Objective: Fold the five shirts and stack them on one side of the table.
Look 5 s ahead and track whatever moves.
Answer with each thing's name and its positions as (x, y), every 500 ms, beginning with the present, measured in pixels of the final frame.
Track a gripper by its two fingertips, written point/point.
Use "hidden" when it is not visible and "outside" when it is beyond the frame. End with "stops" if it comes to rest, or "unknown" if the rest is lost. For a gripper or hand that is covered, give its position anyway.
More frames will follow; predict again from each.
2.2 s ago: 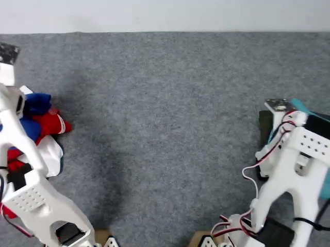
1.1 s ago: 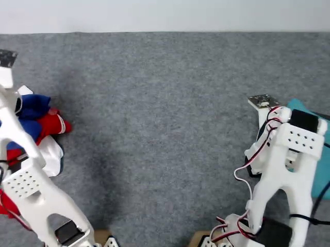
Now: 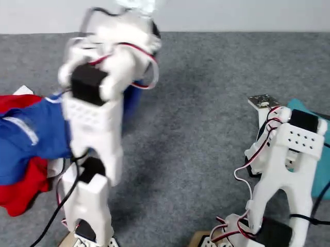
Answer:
blue printed T-shirt: (58, 131) (74, 136) (77, 137) (77, 137) (77, 136) (77, 135) (76, 133) (74, 135) (72, 138) (70, 139) (68, 140)
left gripper: (132, 80)/(136, 79) (139, 83)/(157, 77) (110, 115)/(127, 116) (93, 142)/(109, 153) (85, 156)/(99, 169) (85, 153)/(92, 158) (76, 131)/(80, 133) (53, 119)/(57, 121) (32, 128)/(36, 129) (33, 131)/(37, 133) (34, 134)/(38, 135)
right gripper: (255, 172)/(260, 169) (255, 172)/(260, 169) (255, 172)/(260, 169) (255, 172)/(260, 169) (255, 172)/(260, 169) (255, 172)/(260, 169) (254, 172)/(259, 168) (239, 163)/(246, 157) (206, 150)/(216, 140) (177, 150)/(185, 139) (153, 149)/(159, 138)

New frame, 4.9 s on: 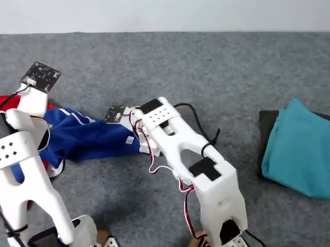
blue printed T-shirt: (68, 140) (68, 139) (73, 137) (103, 112) (132, 87) (132, 103) (135, 122) (141, 129) (142, 125) (141, 119) (144, 129)
left gripper: (34, 134)/(38, 135) (34, 134)/(38, 135) (29, 130)/(33, 131) (18, 76)/(24, 75) (7, 22)/(15, 19) (0, 44)/(3, 41) (42, 59)/(45, 59) (84, 58)/(89, 58) (92, 61)/(96, 63) (90, 64)/(94, 66) (89, 85)/(93, 88)
right gripper: (154, 150)/(160, 138) (153, 143)/(156, 140) (163, 118)/(166, 115) (210, 79)/(215, 75) (257, 40)/(264, 36) (274, 71)/(286, 63) (253, 87)/(262, 80) (228, 83)/(233, 79) (220, 80)/(225, 77) (218, 79)/(222, 76) (221, 99)/(225, 96)

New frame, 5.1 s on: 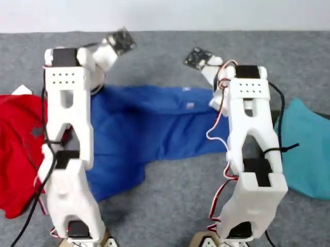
blue printed T-shirt: (144, 132) (150, 140) (150, 140) (150, 141) (151, 141) (151, 138) stops
left gripper: (89, 91)/(93, 93) (93, 146)/(96, 150) (93, 162)/(97, 175) (77, 139)/(88, 148) (77, 135)/(88, 140) (77, 135)/(89, 140) (77, 133)/(90, 135) (76, 124)/(87, 122) (60, 106)/(71, 103) (48, 94)/(60, 90) outside
right gripper: (222, 104)/(226, 101) (233, 125)/(237, 121) (234, 126)/(238, 121) (232, 116)/(241, 105) (214, 114)/(224, 104) (208, 103)/(217, 94) (199, 97)/(210, 87) (197, 96)/(208, 86) (199, 95)/(210, 86) (185, 114)/(194, 104) (149, 160)/(153, 148)

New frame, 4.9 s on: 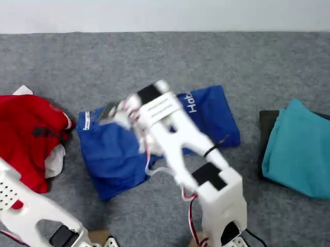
right gripper: (154, 153)/(158, 141) (130, 188)/(133, 175) (129, 186)/(131, 179) (129, 164)/(131, 159) (138, 140)/(140, 135) (135, 138)/(137, 133) (128, 142)/(131, 136) (123, 144)/(125, 137) (122, 141)/(125, 133) (124, 145)/(126, 139) (126, 130)/(128, 124)

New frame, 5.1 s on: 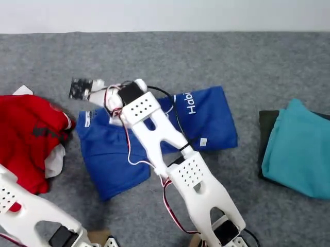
blue printed T-shirt: (150, 135) (150, 136) (150, 136) (150, 136) (150, 136) (150, 136) (150, 136) (150, 136) (150, 136) (153, 134) (157, 133)
right gripper: (126, 127)/(128, 121) (125, 143)/(127, 137) (117, 144)/(119, 139) (119, 138)/(121, 132) (127, 132)/(130, 126) (130, 134)/(133, 128) (132, 139)/(135, 132) (132, 169)/(135, 159) (125, 191)/(126, 183) (118, 181)/(119, 176) (114, 161)/(116, 156)

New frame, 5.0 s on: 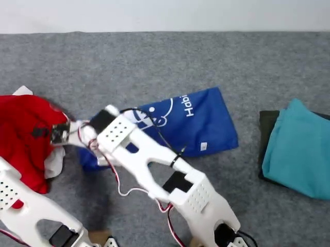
right gripper: (114, 161)/(116, 156) (128, 143)/(129, 138) (123, 139)/(125, 130) (119, 148)/(121, 139) (115, 152)/(117, 144) (107, 149)/(109, 141) (110, 145)/(113, 137) (154, 131)/(159, 125) (198, 117)/(205, 113) (207, 118)/(215, 114) (208, 122)/(215, 119)

